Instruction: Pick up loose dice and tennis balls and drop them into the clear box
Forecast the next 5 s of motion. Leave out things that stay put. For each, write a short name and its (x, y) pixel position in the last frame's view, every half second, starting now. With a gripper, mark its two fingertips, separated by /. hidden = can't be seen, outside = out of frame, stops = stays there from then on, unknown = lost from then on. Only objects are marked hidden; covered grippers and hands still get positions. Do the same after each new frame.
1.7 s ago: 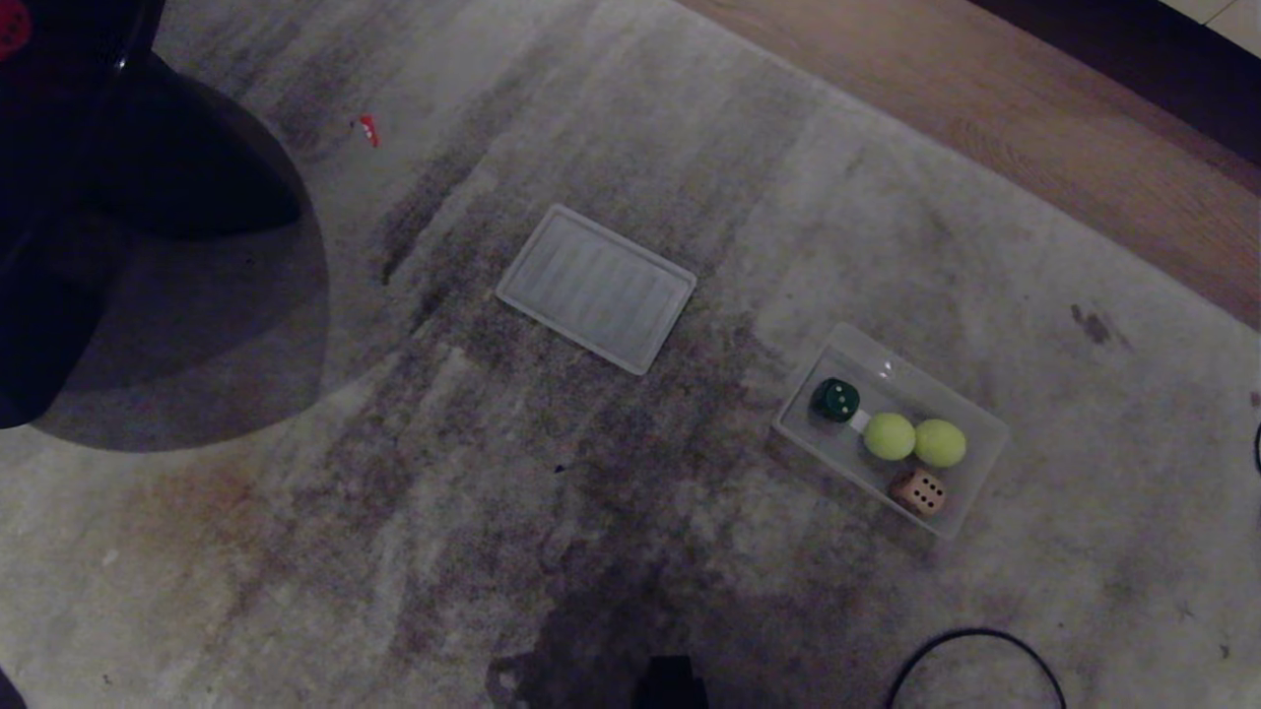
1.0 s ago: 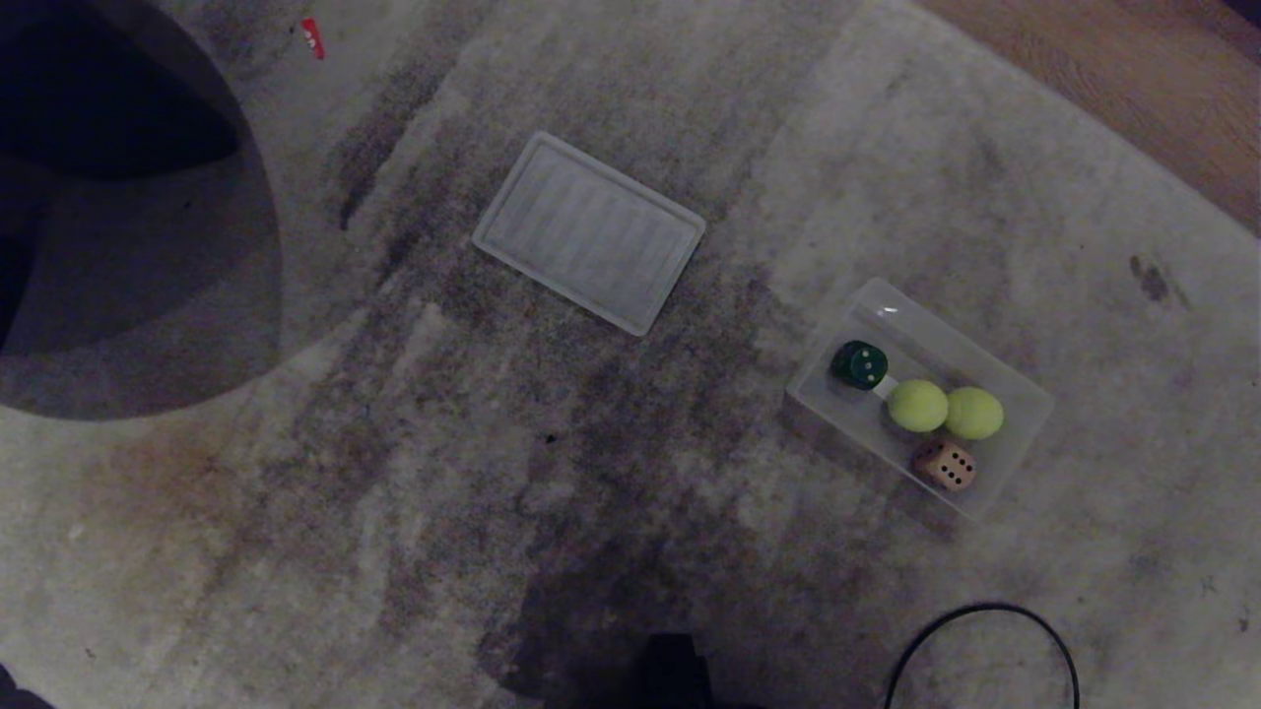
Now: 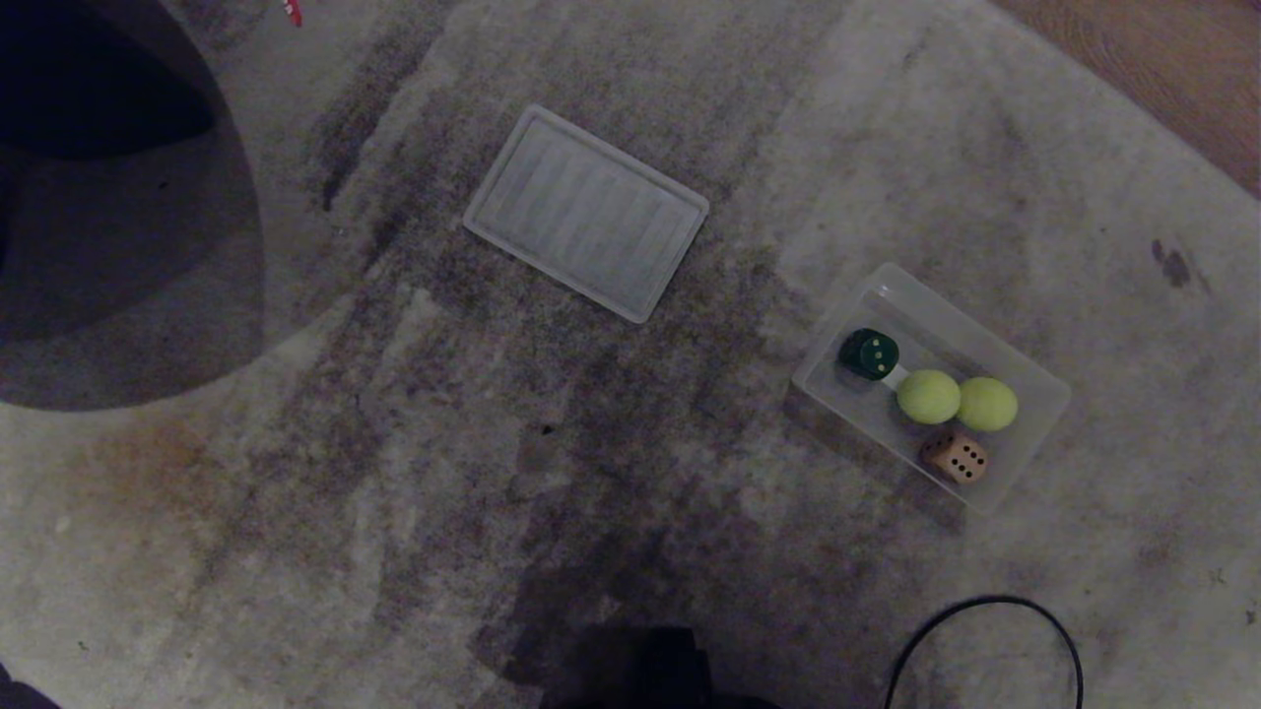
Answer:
yellow die: hidden hidden (1071, 465) (915, 404) (864, 383) (865, 382) (865, 382) (865, 382) (865, 382) (863, 385) (851, 399)
gripper: outside outside (1043, 430)/(1049, 482) (960, 393)/(967, 462) (978, 409)/(980, 480) (1083, 508)/(1074, 563) (1218, 693)/(1192, 707) outside outside outside outside

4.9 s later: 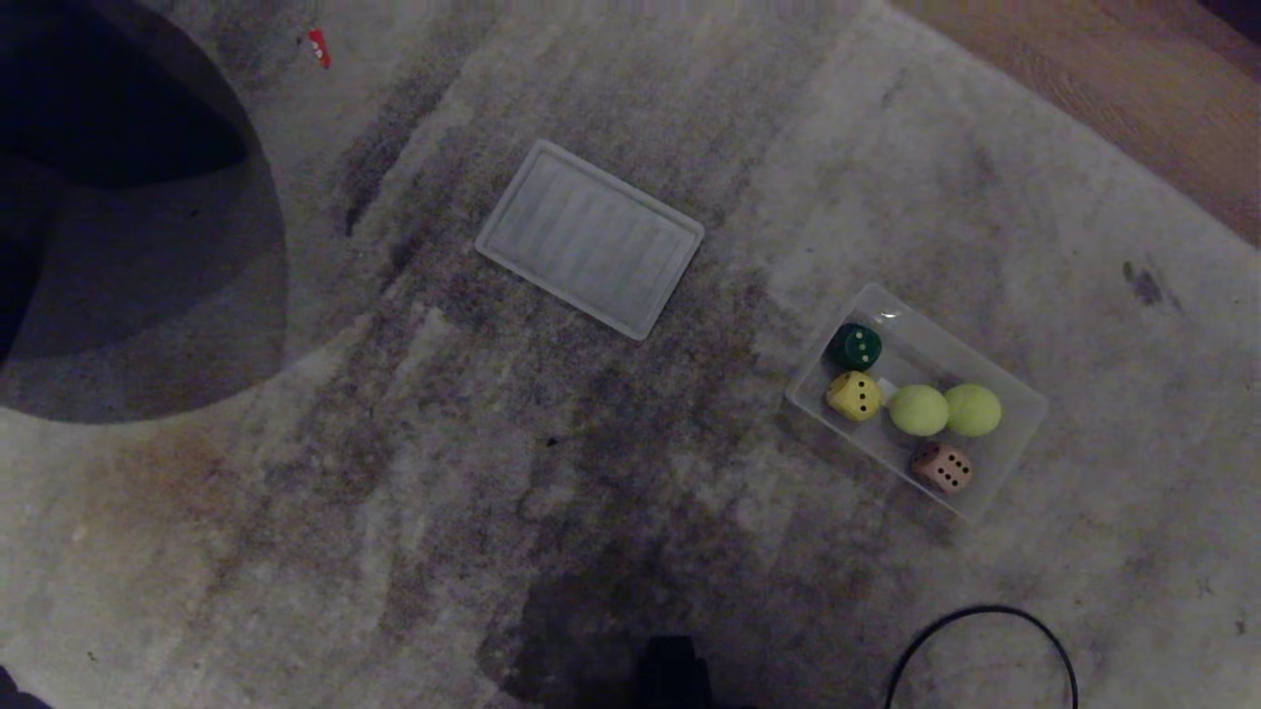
yellow die: (853, 396) (840, 419) (827, 442) (817, 465) (808, 489) (802, 514) (797, 539) (795, 566) (792, 593) (790, 602) (893, 656)
dark green die: (853, 347) (838, 372) (824, 398) (812, 424) (803, 451) (796, 477) (791, 504) (789, 533) (786, 561) (784, 571) (891, 625)
red die: hidden hidden (89, 85) (130, 115) (198, 166) (255, 212) (295, 252) (324, 288) (353, 324) (358, 336) (496, 313)

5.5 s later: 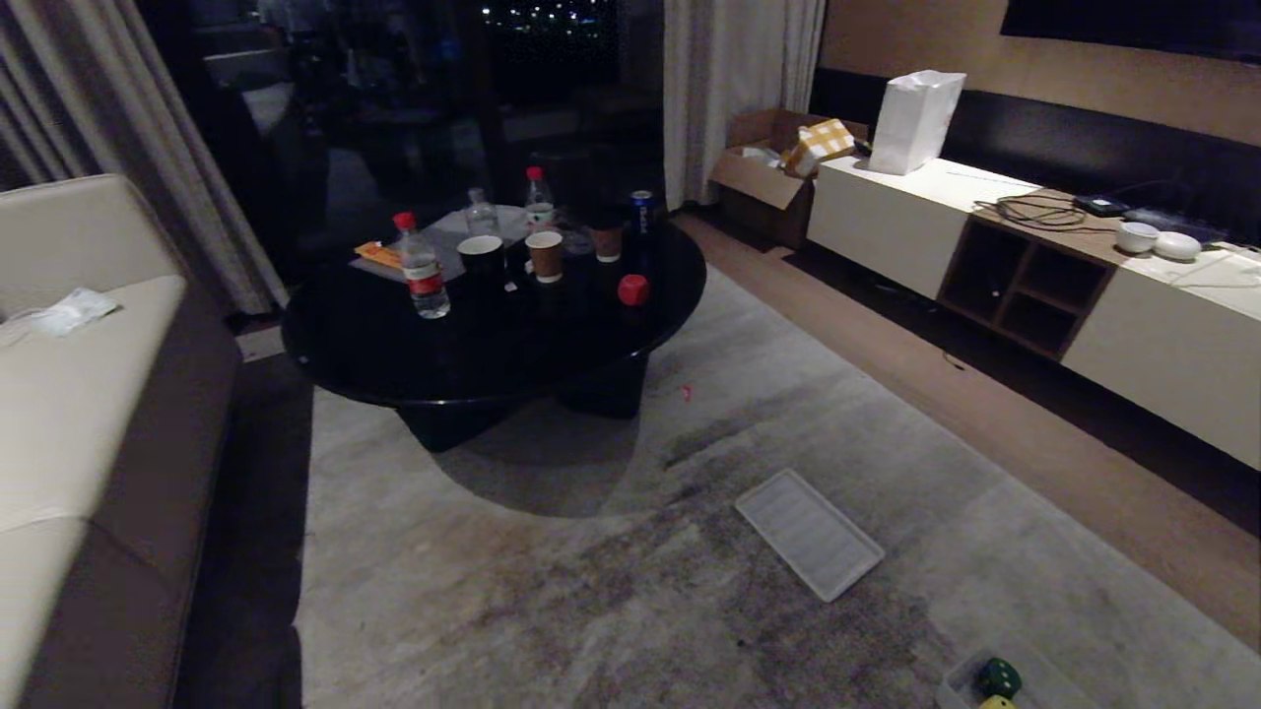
red die: (633, 289) (695, 298) (757, 307) (804, 323) (822, 355) (844, 394) (869, 440) (900, 498) (908, 513) (919, 507) (943, 499)

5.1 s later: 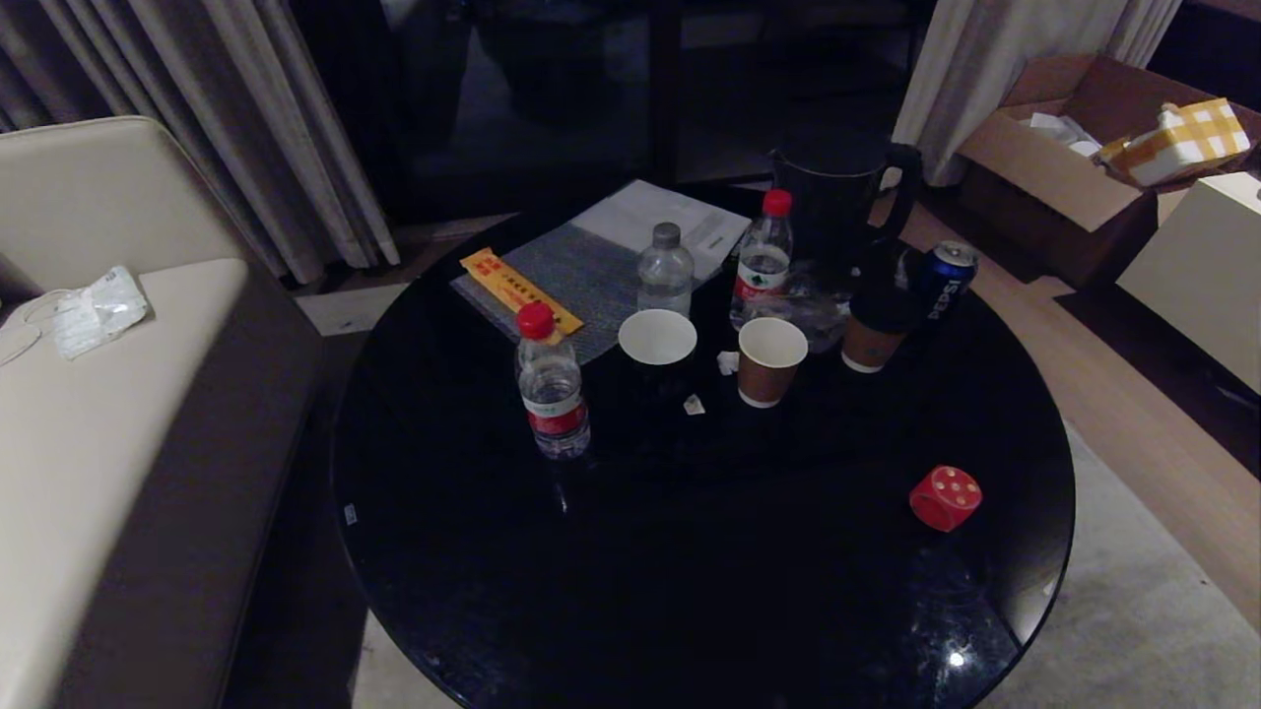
red die: (946, 498) (947, 498) (949, 497) (950, 496) (950, 496) (950, 496) (950, 496) (950, 496) (950, 496) (984, 493) (1065, 537)
gripper: outside outside outside (1097, 527)/(1098, 542) (976, 497)/(991, 516) (922, 489)/(949, 505) (912, 496)/(948, 497) (911, 498)/(947, 494) (916, 498)/(946, 492) (951, 491)/(977, 489) (1026, 530)/(1048, 533)

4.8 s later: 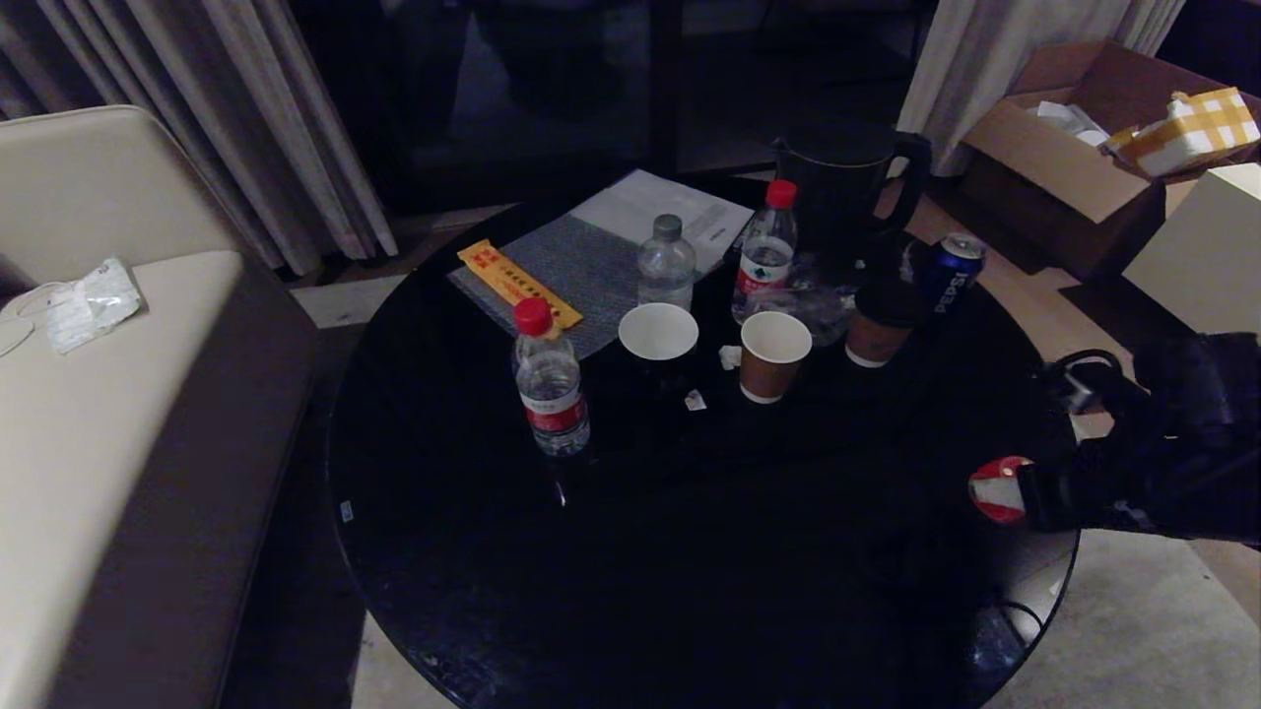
red die: (1005, 490) (1105, 567) hidden hidden hidden hidden hidden hidden hidden hidden hidden
gripper: (971, 486)/(995, 486) (1062, 559)/(1084, 563) outside outside outside outside outside outside outside outside outside

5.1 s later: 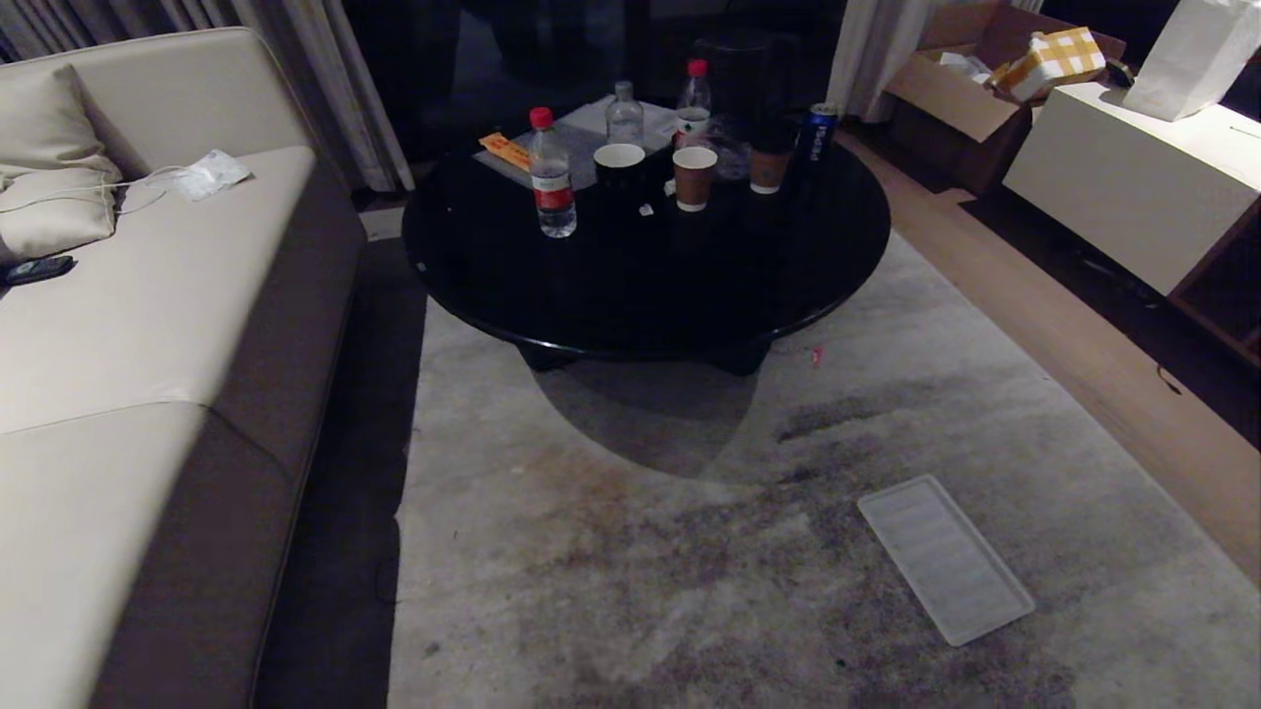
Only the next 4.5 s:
yellow die: hidden hidden hidden (952, 662) (881, 624) (782, 570) (777, 552) (781, 526) (786, 502) (792, 479)
dark green die: hidden hidden hidden (950, 620) (877, 585) (776, 534) (769, 515) (775, 489) (781, 462) (788, 436)

